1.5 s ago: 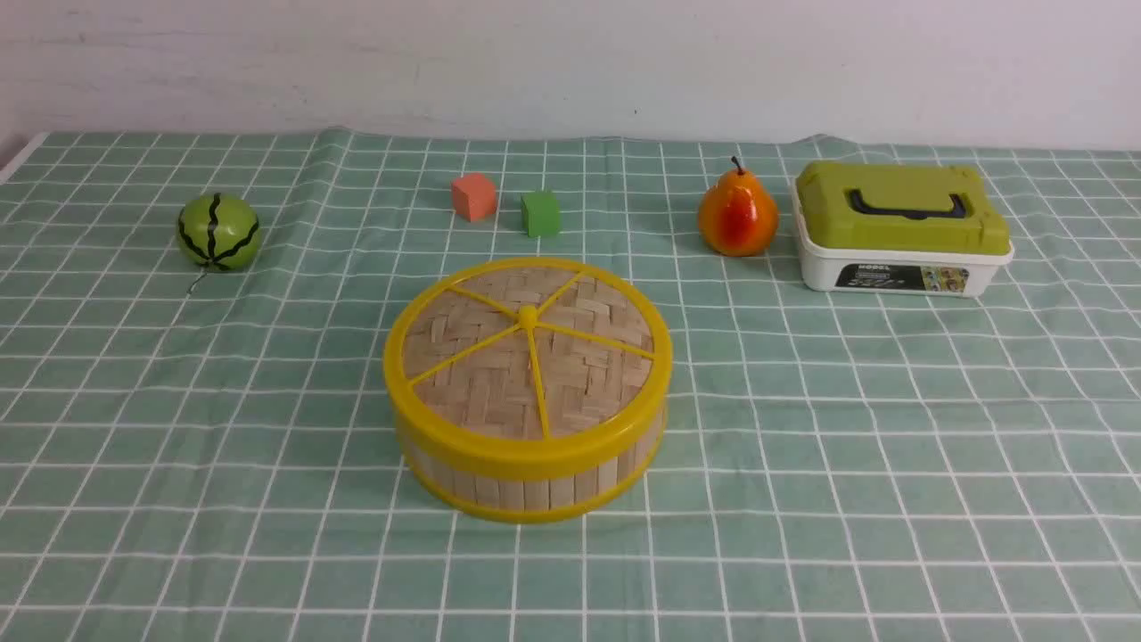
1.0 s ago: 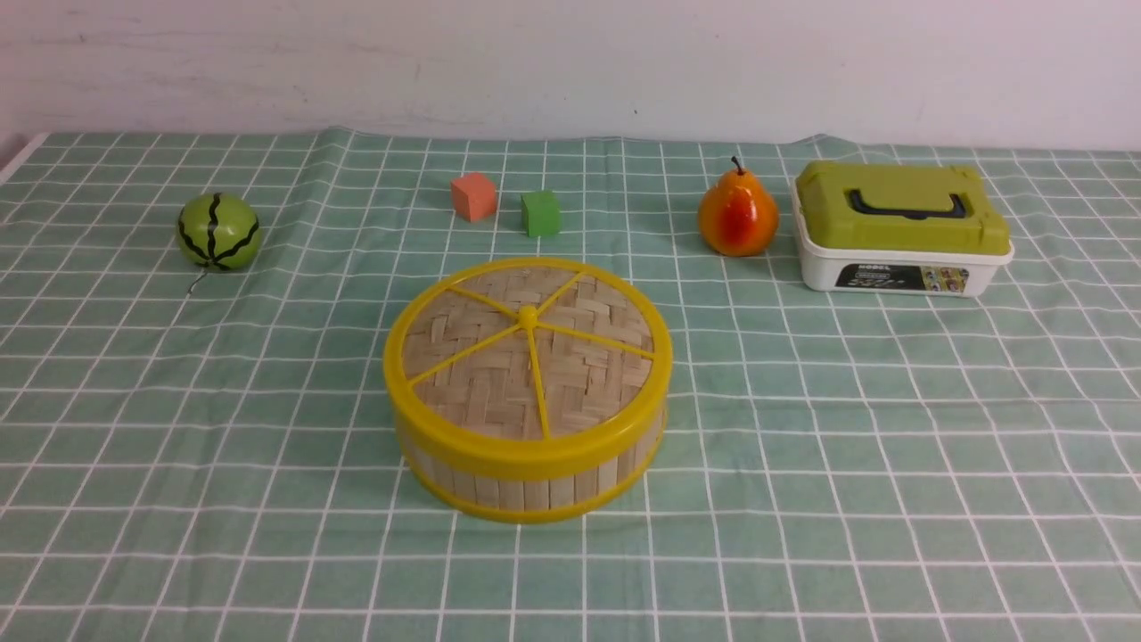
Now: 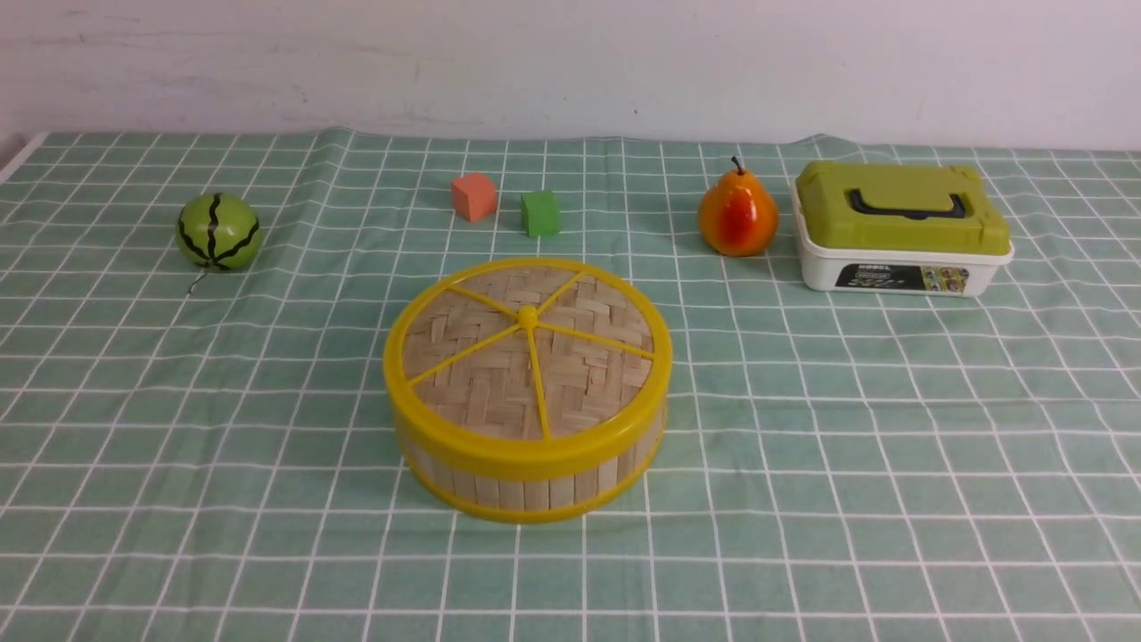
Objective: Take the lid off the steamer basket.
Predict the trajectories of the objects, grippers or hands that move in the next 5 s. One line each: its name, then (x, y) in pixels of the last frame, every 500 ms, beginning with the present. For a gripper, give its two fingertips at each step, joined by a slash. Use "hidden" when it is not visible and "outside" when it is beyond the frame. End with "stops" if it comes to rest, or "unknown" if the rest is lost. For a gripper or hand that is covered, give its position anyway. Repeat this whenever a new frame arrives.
yellow-rimmed woven steamer lid: (528, 360) (528, 360) (528, 360) (528, 360) (528, 360) (528, 360) (528, 360) (528, 360) (527, 357) (525, 340) (522, 322)
robot's left gripper: outside outside outside/(63, 613) (44, 496)/(44, 496) (339, 453)/(339, 453) (484, 277)/(484, 277) (502, 305)/(517, 306) (493, 319)/(538, 328) (503, 300)/(538, 313) (512, 319)/(544, 329) (521, 319)/(536, 324)

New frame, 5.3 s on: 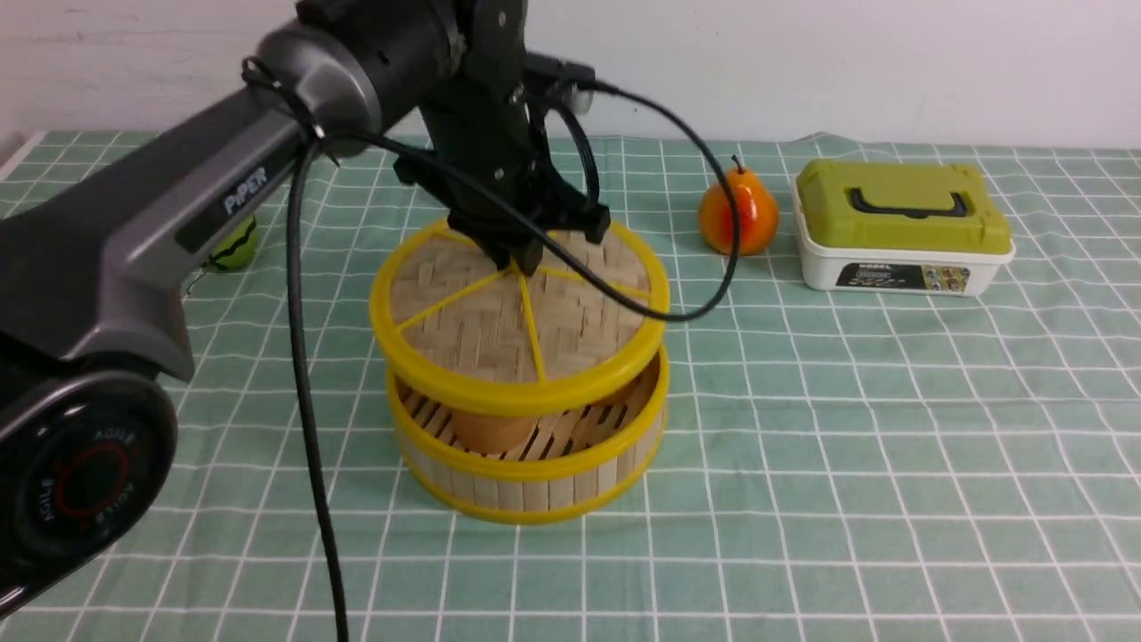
yellow-rimmed woven steamer lid: (521, 312) (417, 367) (314, 421) (210, 476) (219, 477) stops
robot's left gripper: (513, 256)/(528, 261) (350, 100)/(370, 106) (90, 420)/(113, 420) (197, 425)/(217, 424) (164, 379)/(226, 369) (163, 351)/(163, 351) outside (77, 569)/(77, 569) (48, 576)/(48, 576) (23, 640)/(24, 640) outside

